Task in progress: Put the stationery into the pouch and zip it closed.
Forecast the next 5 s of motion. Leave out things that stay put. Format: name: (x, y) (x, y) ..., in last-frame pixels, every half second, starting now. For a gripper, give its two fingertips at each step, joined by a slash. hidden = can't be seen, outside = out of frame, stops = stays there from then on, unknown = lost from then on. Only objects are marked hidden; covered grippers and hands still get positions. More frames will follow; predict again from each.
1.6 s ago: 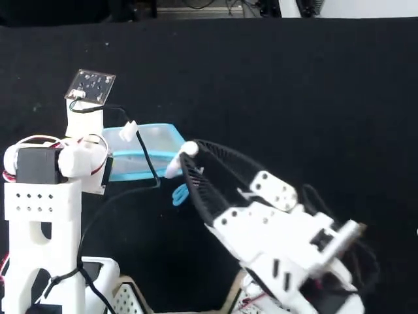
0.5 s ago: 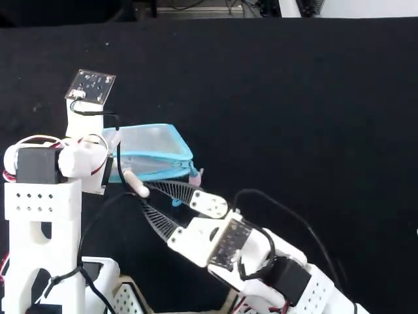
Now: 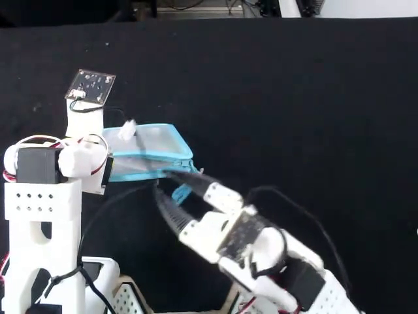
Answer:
blue-trimmed mesh zipper pouch: (144, 152) (139, 151) (135, 149) (136, 139) stops
left gripper: (101, 154)/(106, 156) (94, 151)/(99, 152) (89, 147)/(95, 148) (92, 144)/(98, 145) stops
right gripper: (155, 186)/(163, 171) (173, 181)/(190, 164) (189, 180)/(213, 160) (189, 192)/(213, 171) (171, 197)/(194, 173) (171, 177)/(193, 157) (171, 169)/(185, 154) (176, 169)/(194, 150) (179, 168)/(197, 150) (178, 169)/(196, 152) (174, 167)/(192, 150)

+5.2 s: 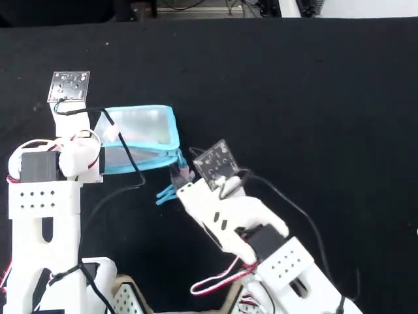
right gripper: (171, 165)/(189, 148) (168, 167)/(185, 147) (176, 160)/(191, 143) (179, 157)/(190, 144) (180, 157)/(187, 150) (182, 159)/(189, 152) (178, 161)/(189, 148) (174, 164)/(190, 144) stops

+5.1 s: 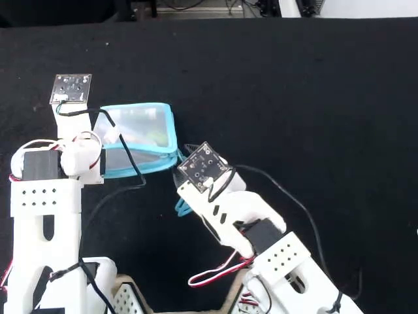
blue-trimmed mesh zipper pouch: (135, 140) (135, 140) (135, 140) (135, 140) (135, 139) (135, 139) (135, 139) (135, 138) (135, 135) (133, 129) (130, 117)
left gripper: (95, 147)/(100, 148) (95, 147)/(100, 148) (95, 147)/(100, 148) (95, 147)/(100, 148) (95, 147)/(100, 148) (95, 147)/(100, 148) (95, 147)/(100, 148) (95, 147)/(100, 148) (93, 145)/(100, 146) (81, 138)/(99, 138) (65, 140)/(91, 139)
right gripper: (172, 166)/(185, 145) (173, 165)/(186, 144) (174, 164)/(186, 144) (175, 162)/(187, 142) (175, 163)/(187, 140) (175, 163)/(187, 140) (177, 157)/(187, 140) (181, 150)/(189, 138) (183, 141)/(189, 134) (178, 125)/(184, 119) (172, 107)/(178, 102)

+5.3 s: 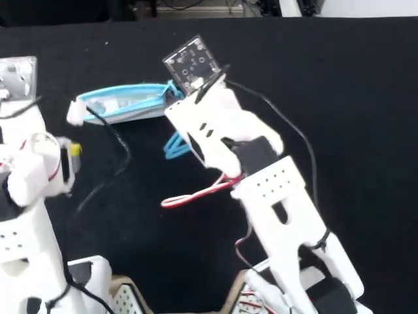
blue-trimmed mesh zipper pouch: (125, 103) (120, 126) (136, 135) (134, 126) (132, 131) (132, 122) (132, 116) (127, 121) (124, 105) (116, 100) (114, 97)
white pen: (124, 104) (121, 126) (136, 136) (140, 126) (136, 135) (135, 125) (136, 114) hidden (135, 114) hidden hidden
left gripper: (52, 150)/(81, 148) (65, 144)/(93, 147) (57, 125)/(87, 122) (77, 128)/(108, 130) (91, 147)/(121, 151) (86, 130)/(116, 131) (86, 123)/(117, 123) (89, 145)/(120, 150) (88, 129)/(118, 131) (80, 120)/(110, 119) (77, 121)/(107, 119)
right gripper: (167, 94)/(173, 89) (162, 133)/(167, 128) (146, 168)/(151, 162) (165, 152)/(171, 144) (169, 148)/(175, 140) (160, 151)/(165, 141) (148, 149)/(152, 140) (141, 138)/(146, 129) (159, 120)/(163, 109) (143, 118)/(148, 108) (137, 117)/(143, 108)

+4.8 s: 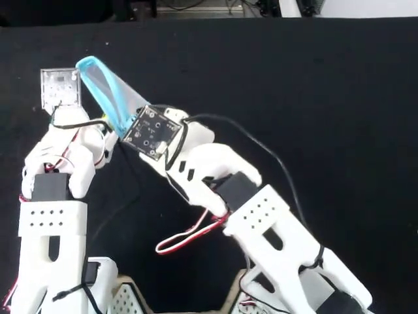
blue-trimmed mesh zipper pouch: (114, 97) (116, 97) (114, 100) (114, 100) (118, 98) (124, 92) (125, 89) (124, 93) (125, 91) (134, 96) (152, 115)
left gripper: (76, 119)/(106, 116) (78, 124)/(108, 124) (103, 145)/(135, 150) (116, 145)/(146, 152) (120, 138)/(149, 146) (114, 134)/(142, 137) (110, 134)/(138, 137) (131, 139)/(157, 150) (132, 129)/(152, 139) (128, 131)/(141, 135) (128, 145)/(135, 149)
right gripper: (136, 117)/(142, 108) (138, 118)/(144, 109) (142, 120)/(147, 111) (142, 120)/(147, 111) (146, 117)/(152, 108) (152, 114)/(157, 104) (150, 117)/(156, 108) (148, 122)/(153, 112) (147, 122)/(153, 112) (150, 126)/(156, 118) (159, 137)/(165, 130)

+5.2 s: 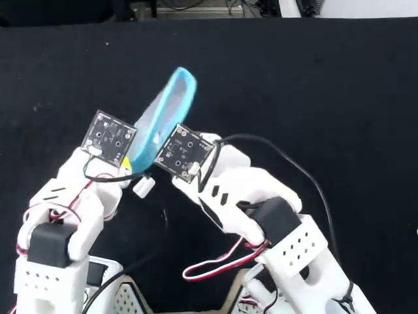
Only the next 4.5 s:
left gripper: (127, 150)/(132, 154) (126, 153)/(131, 157) (123, 164)/(147, 175) (130, 152)/(158, 167) (135, 146)/(157, 159) (139, 149)/(150, 156) (140, 150)/(147, 154) stops
right gripper: (163, 142)/(168, 135) (161, 143)/(167, 136) (162, 142)/(168, 135) (162, 142)/(168, 135) (163, 146)/(170, 135) (165, 152)/(173, 135) (164, 155)/(173, 137) stops

